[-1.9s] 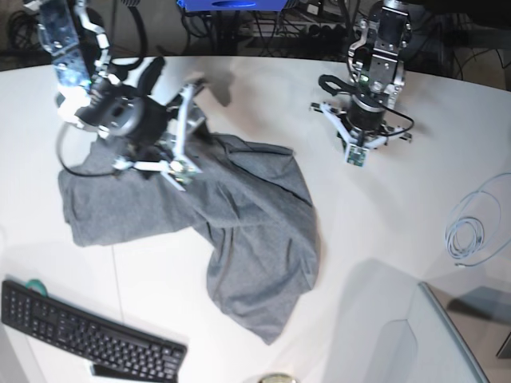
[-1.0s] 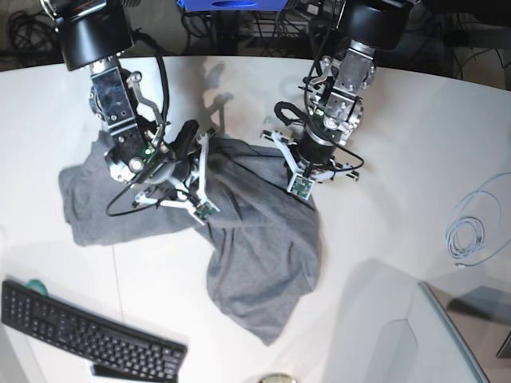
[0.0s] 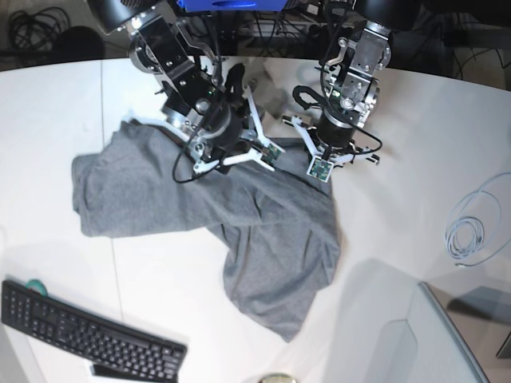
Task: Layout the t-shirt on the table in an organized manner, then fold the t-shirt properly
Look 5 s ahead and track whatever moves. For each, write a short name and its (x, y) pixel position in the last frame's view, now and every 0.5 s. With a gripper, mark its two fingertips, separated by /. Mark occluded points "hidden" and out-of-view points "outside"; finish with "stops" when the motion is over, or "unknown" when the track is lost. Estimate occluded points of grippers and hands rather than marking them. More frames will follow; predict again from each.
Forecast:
robot's left gripper: (313, 167)/(313, 167) (313, 168)/(313, 168) (315, 169)/(315, 169) (316, 169)/(316, 169) (317, 169)/(316, 169) (317, 168)/(317, 168) (336, 149)/(336, 149) (370, 126)/(334, 127) (415, 109)/(381, 111) (421, 105)/(388, 109) (419, 107)/(386, 111)
robot's right gripper: (254, 141)/(240, 161) (240, 156)/(234, 164) (241, 180)/(237, 184) (243, 156)/(230, 172) (241, 152)/(234, 161) (234, 176)/(234, 177) (237, 202)/(236, 202) (272, 172)/(269, 176) (258, 147)/(238, 170) (238, 157)/(218, 179) (230, 162)/(215, 178)

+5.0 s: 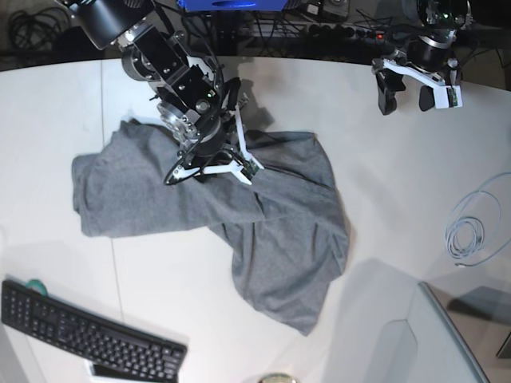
robot's left gripper: (419, 107)/(386, 111) (419, 108)/(386, 111) (409, 112)/(374, 114) (320, 128)/(282, 120) (335, 134)/(304, 134) (314, 136)/(290, 134) (302, 146)/(278, 146) (290, 151)/(266, 153) (277, 164)/(255, 168) (271, 158)/(267, 159) (288, 162)/(288, 162)
robot's right gripper: (230, 162)/(215, 178) (227, 166)/(218, 176) (228, 188)/(226, 190) (256, 158)/(254, 160) (259, 146)/(258, 148) (255, 130)/(254, 131) (262, 126)/(261, 127) (270, 123)/(269, 125) (270, 123)/(268, 125) (270, 123)/(269, 125) (260, 121)/(232, 150)

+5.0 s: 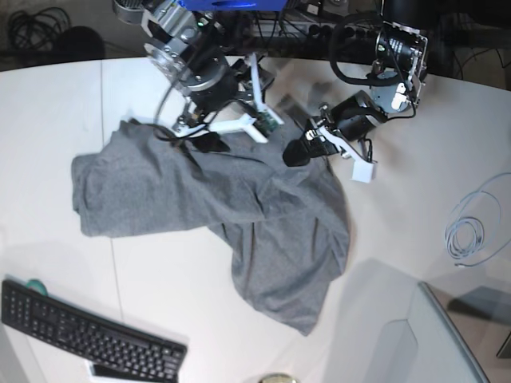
grey t-shirt: (227, 208) (250, 201) (258, 197) (262, 195) (263, 198) (261, 202) (259, 206) (258, 209) (257, 203) (247, 218) (229, 278)
robot's left gripper: (288, 162)/(288, 162) (382, 150)/(381, 150) (401, 145)/(401, 145) (397, 141)/(397, 141) (426, 170)/(425, 170) (406, 181)/(405, 181) (401, 173)/(401, 173) (400, 168)/(399, 168) (400, 168)/(399, 167) (411, 167)/(410, 166) (341, 293)/(340, 292)
robot's right gripper: (260, 121)/(232, 150) (57, 186)/(46, 167) (118, 161)/(103, 147) (134, 159)/(129, 155) (90, 196)/(89, 195) (119, 271)/(118, 271) (121, 260)/(94, 258) (128, 206)/(103, 203) (138, 198)/(137, 198) (110, 165)/(109, 165) (71, 318)/(70, 318)

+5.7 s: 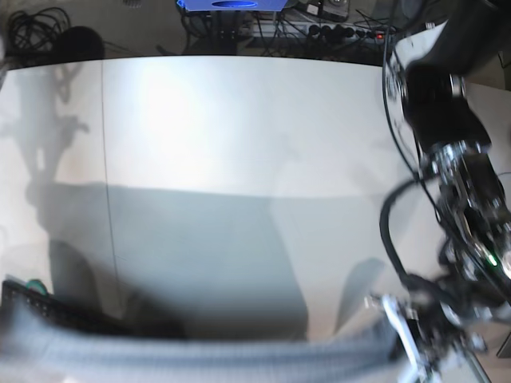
grey t-shirt: (204, 363) (214, 232) (217, 227) (220, 224) (221, 223) (223, 222) (223, 222) (224, 220) (227, 211) (230, 202) (234, 193)
robot's left gripper: (403, 362)/(402, 362) (360, 156)/(360, 156) (368, 141)/(367, 141) (382, 150)/(381, 150) (413, 156)/(386, 140) (420, 133)/(420, 133) (380, 122)/(380, 122) (389, 143)/(389, 143) (391, 131)/(391, 131) (386, 123)/(386, 123) (411, 119)/(411, 119)
robot's right gripper: outside (89, 153)/(88, 153) (87, 144)/(86, 144) (112, 120)/(109, 121) (113, 128)/(86, 135) (85, 172)/(63, 177) (62, 195)/(61, 195) (67, 172)/(66, 172) (68, 161)/(68, 161) (73, 121)/(73, 121) (68, 132)/(68, 132)

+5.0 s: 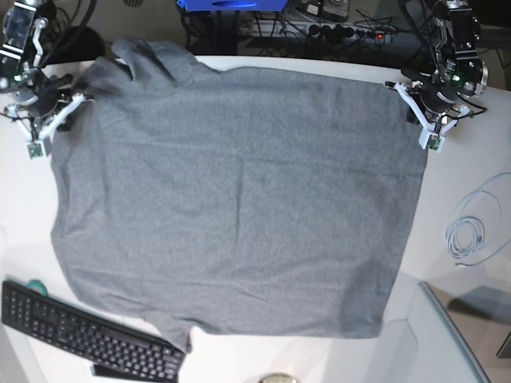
robot's left gripper: (411, 119)/(411, 119) (465, 125)/(465, 125) (470, 96)/(437, 101) (430, 102)/(411, 105) (421, 100)/(420, 100) (423, 100)/(422, 100) (423, 100)/(422, 100) (422, 97)/(421, 97) (424, 98)/(423, 98) (438, 124)/(436, 124) (445, 104)/(444, 104)
robot's right gripper: (68, 132)/(68, 132) (53, 164)/(53, 164) (92, 129)/(60, 132) (91, 117)/(62, 118) (85, 84)/(60, 79) (87, 84)/(63, 78) (91, 84)/(66, 78) (104, 80)/(80, 75) (92, 78)/(91, 78) (72, 96)/(71, 96) (70, 98)/(69, 99)

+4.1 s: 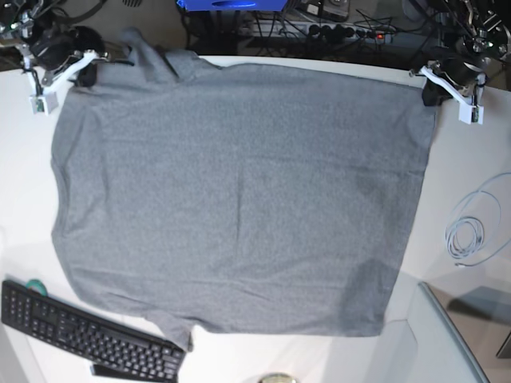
grey t-shirt: (236, 189) (236, 189) (236, 190) (235, 192) (231, 201) (228, 210) (226, 215) (226, 215) (227, 215) (228, 216) (231, 220)
robot's left gripper: (428, 104)/(427, 104) (441, 124)/(439, 123) (444, 104)/(443, 104) (432, 131)/(431, 131) (419, 160)/(418, 160) (401, 186)/(400, 186) (400, 183)/(399, 183) (401, 183)/(400, 183) (400, 175)/(399, 175) stops
robot's right gripper: (87, 86)/(86, 86) (69, 97)/(68, 97) (70, 96)/(69, 96) (71, 133)/(70, 133) (69, 163)/(68, 163) (91, 171)/(90, 171) (91, 181)/(84, 181) (78, 116)/(51, 113) (107, 117)/(84, 116) (89, 150)/(88, 150) (97, 202)/(96, 202)

